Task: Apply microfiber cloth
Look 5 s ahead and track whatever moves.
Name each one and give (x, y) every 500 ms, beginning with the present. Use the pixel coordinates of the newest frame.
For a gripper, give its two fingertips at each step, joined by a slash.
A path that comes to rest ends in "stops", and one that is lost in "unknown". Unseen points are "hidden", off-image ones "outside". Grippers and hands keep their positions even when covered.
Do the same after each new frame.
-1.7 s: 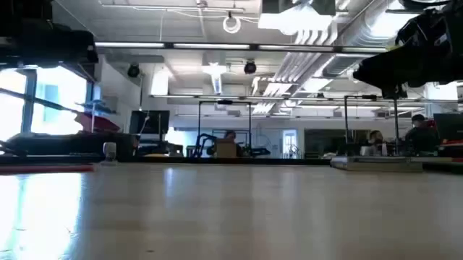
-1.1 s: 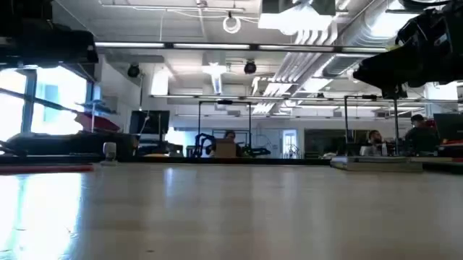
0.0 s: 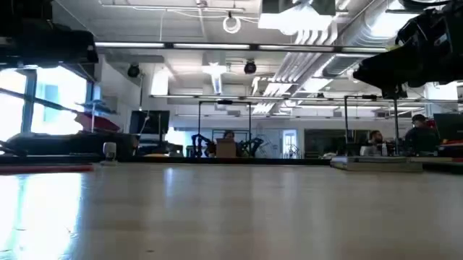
left gripper: (96, 59)/(93, 58) (96, 57)/(93, 56) (96, 53)/(92, 53) (95, 53)/(92, 54) (104, 62)/(102, 63) (124, 66)/(122, 68) (144, 70)/(143, 74) (148, 67)/(146, 70) (151, 63)/(150, 67) stops
right gripper: (354, 75)/(360, 65) (353, 58)/(360, 42) (353, 47)/(361, 28) outside outside outside outside outside outside outside outside

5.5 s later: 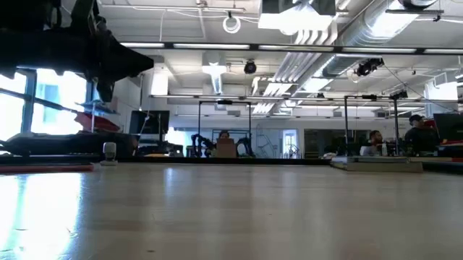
air duster spray can: hidden hidden hidden hidden hidden hidden hidden (454, 110) (433, 108) (407, 105) (304, 89)
right gripper: outside outside outside outside outside outside outside (441, 43)/(450, 40) (423, 42)/(434, 38) (401, 41)/(414, 36) (317, 37)/(327, 36)

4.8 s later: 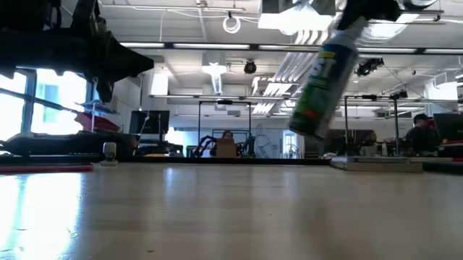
air duster spray can: (326, 84) (271, 96) (287, 121) (282, 122) stops
left gripper: (153, 62)/(152, 66) (153, 66)/(151, 69) (153, 69)/(152, 72) (154, 64)/(152, 67) (157, 50)/(155, 54) (164, 24)/(162, 28) (133, 47)/(130, 48) (65, 112)/(60, 111) (42, 135)/(35, 134) (41, 153)/(32, 152) (46, 160)/(36, 159)
right gripper: (340, 29)/(352, 29) (283, 48)/(291, 47) (282, 77)/(289, 74) (279, 72)/(283, 73) (277, 70)/(280, 72) outside outside (244, 42)/(249, 44) (178, 51)/(187, 55) (136, 64)/(150, 67) (121, 109)/(131, 104)

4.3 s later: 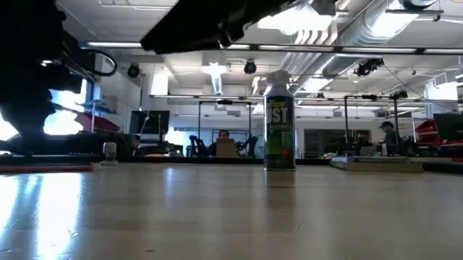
phone in pink case: (40, 169) (41, 171) (43, 173) (45, 175) (47, 149) (49, 123) (145, 41) (226, 12) (259, 81) (218, 13) hidden
left gripper: (39, 150)/(30, 149) (44, 157)/(35, 156) (50, 164)/(39, 163) (55, 170)/(43, 170) (55, 145)/(43, 144) (55, 119)/(43, 119) (78, 40)/(71, 42) outside outside outside outside
right gripper: (143, 46)/(157, 52) (127, 91)/(138, 89) (112, 135)/(120, 126) (96, 180)/(101, 163) (83, 157)/(90, 141) (70, 135)/(80, 119) (163, 53)/(169, 45) (235, 14)/(240, 9) (269, 85)/(273, 78) (222, 17)/(228, 11) outside

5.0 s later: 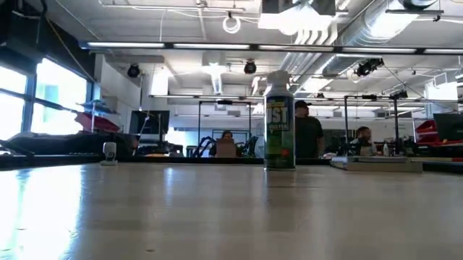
phone in pink case: hidden hidden hidden (150, 3) (148, 0) (149, 0) (148, 8) (141, 42) (135, 77) (126, 68) (125, 66)
left gripper: outside outside outside outside outside outside outside outside (156, 34)/(153, 38) (148, 27)/(145, 31) (147, 25)/(144, 29)
right gripper: outside outside outside outside outside outside outside outside (266, 43)/(287, 54) (274, 68)/(294, 75) (270, 74)/(290, 81)

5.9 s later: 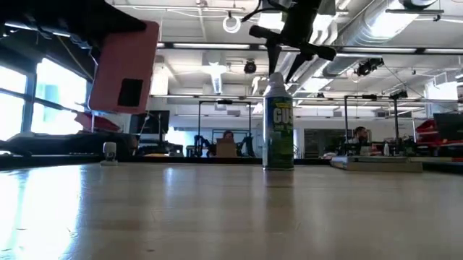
air duster spray can: (278, 124) (280, 124) (282, 123) (279, 123) (265, 94) (256, 91) (252, 102) stops
phone in pink case: (124, 66) (124, 67) (124, 68) (124, 68) (127, 73) (128, 75) (129, 76) (129, 76) (128, 77) (131, 83) (138, 85)
left gripper: (146, 26)/(143, 30) (146, 27)/(143, 31) (146, 27)/(143, 31) (146, 27)/(143, 31) (146, 36)/(143, 40) (146, 40)/(143, 44) (146, 41)/(143, 45) (145, 42)/(143, 45) (146, 42)/(143, 45) (149, 47)/(146, 51) (154, 51)/(151, 54)
right gripper: (271, 78)/(285, 83) (274, 78)/(284, 77) (276, 79)/(288, 77) (272, 81)/(285, 75) (266, 37)/(285, 33) (254, 23)/(278, 17) (241, 27)/(268, 18) (244, 18)/(268, 17) (264, 11)/(270, 13) (277, 42)/(284, 41) (292, 50)/(297, 51)

